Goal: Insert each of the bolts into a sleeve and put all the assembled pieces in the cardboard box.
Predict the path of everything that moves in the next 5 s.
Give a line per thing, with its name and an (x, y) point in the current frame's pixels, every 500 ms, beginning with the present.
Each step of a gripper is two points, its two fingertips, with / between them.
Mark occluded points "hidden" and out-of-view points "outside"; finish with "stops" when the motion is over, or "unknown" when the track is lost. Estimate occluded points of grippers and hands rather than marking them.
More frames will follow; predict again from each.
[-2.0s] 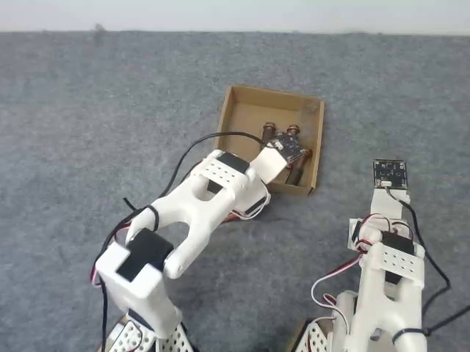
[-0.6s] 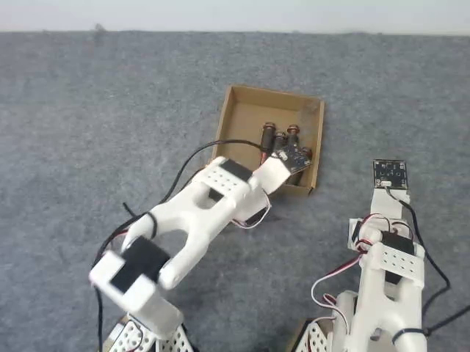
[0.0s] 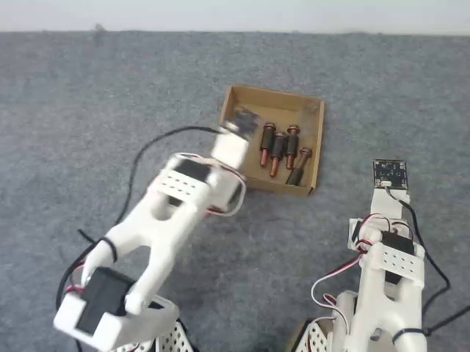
copper bolt: (214, 200) (154, 183) (145, 197) stops
black sleeve: hidden hidden hidden hidden (361, 139) (353, 130) (340, 117) (314, 120) (299, 145) (283, 164) (263, 174)
left gripper: (211, 191)/(221, 196) (146, 177)/(156, 175) (138, 192)/(148, 188) stops
right gripper: (370, 247)/(382, 249) (370, 247)/(382, 249) (375, 216)/(386, 217) (367, 158)/(381, 159) (354, 137)/(368, 138) (346, 127)/(361, 128) (332, 113)/(348, 114) (306, 115)/(323, 115) (292, 143)/(308, 142) (275, 163)/(291, 159) (255, 173)/(271, 168)

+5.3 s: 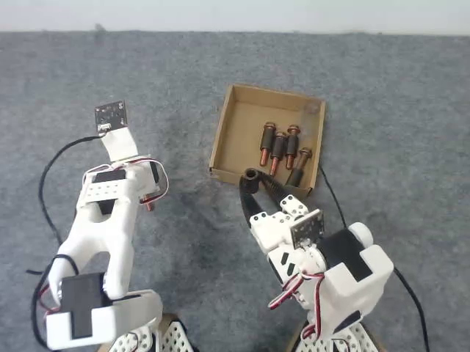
copper bolt: (146, 194) (149, 163) (171, 123) (203, 121) (219, 130) (236, 138) (246, 142) (247, 140) (247, 142) (247, 144) (246, 148)
left gripper: (139, 188)/(149, 186) (142, 157)/(153, 155) (166, 118)/(177, 119) (197, 119)/(209, 121) (213, 127)/(226, 131) (230, 136)/(242, 140) (240, 139)/(252, 144) (240, 136)/(253, 141) (240, 138)/(253, 143) (240, 142)/(253, 146) (239, 145)/(252, 149)

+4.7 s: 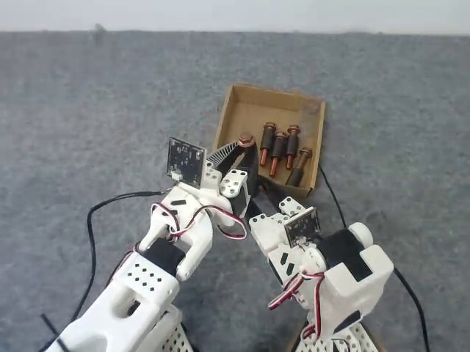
copper bolt: (247, 144) (245, 150) (245, 163) (244, 171) (243, 175) (249, 176) (251, 182) (253, 181) stops
left gripper: (240, 142)/(253, 147) (239, 147)/(252, 151) (239, 161)/(251, 166) (237, 168)/(250, 174) (236, 172)/(250, 177) (237, 172)/(257, 179) (242, 178)/(261, 183) (244, 177)/(263, 182) (248, 172)/(267, 179) (234, 167)/(254, 172) (191, 155)/(204, 157)

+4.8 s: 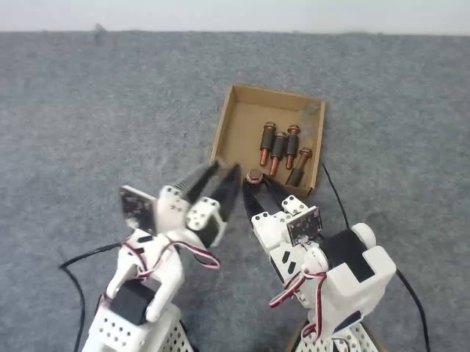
copper bolt: (254, 180) (254, 180) (254, 180) (254, 180) (254, 180) (262, 177) (294, 139) (298, 131) (303, 124) (304, 124) (298, 152)
black sleeve: (253, 186) (253, 186) (253, 186) (253, 186) (253, 186) (261, 183) (292, 144) (297, 134) (302, 123) (306, 115) hidden
left gripper: (218, 161)/(238, 165) (149, 144)/(154, 144) (138, 161)/(143, 161) (128, 177)/(133, 177) (131, 195)/(136, 195) (140, 202)/(145, 202) stops
right gripper: (245, 183)/(263, 177) (245, 183)/(263, 177) (245, 183)/(263, 177) (245, 183)/(263, 177) (245, 183)/(263, 177) (253, 180)/(272, 175) (286, 141)/(303, 139) (291, 132)/(307, 130) (296, 122)/(310, 121) (299, 121)/(311, 120) (292, 146)/(304, 146)

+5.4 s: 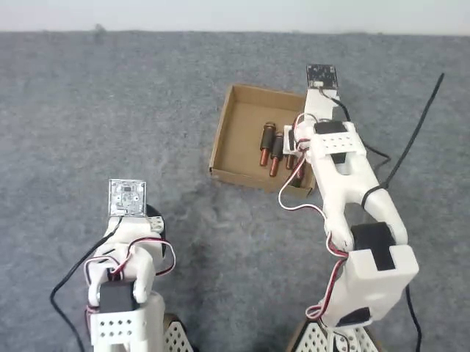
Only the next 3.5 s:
copper bolt: (298, 156) (296, 160) (291, 160) stops
copper bolt with black sleeve: (267, 143) (265, 143) (258, 143) stops
copper bolt with black sleeve: (277, 153) (275, 153) (270, 153) stops
copper bolt with black sleeve: (291, 146) (288, 146) (282, 145) stops
left gripper: (142, 205)/(147, 205) (141, 205)/(146, 205) (140, 205)/(145, 205) (140, 205)/(145, 205) (140, 205)/(145, 205) (140, 205)/(145, 205) (142, 213)/(147, 213) (143, 221)/(148, 221)
right gripper: (292, 150)/(305, 151) (294, 148)/(310, 149) (308, 162)/(324, 163) (315, 182)/(328, 182) (314, 197)/(323, 196) (312, 211)/(318, 210) (314, 229)/(320, 227) (316, 246)/(322, 245)

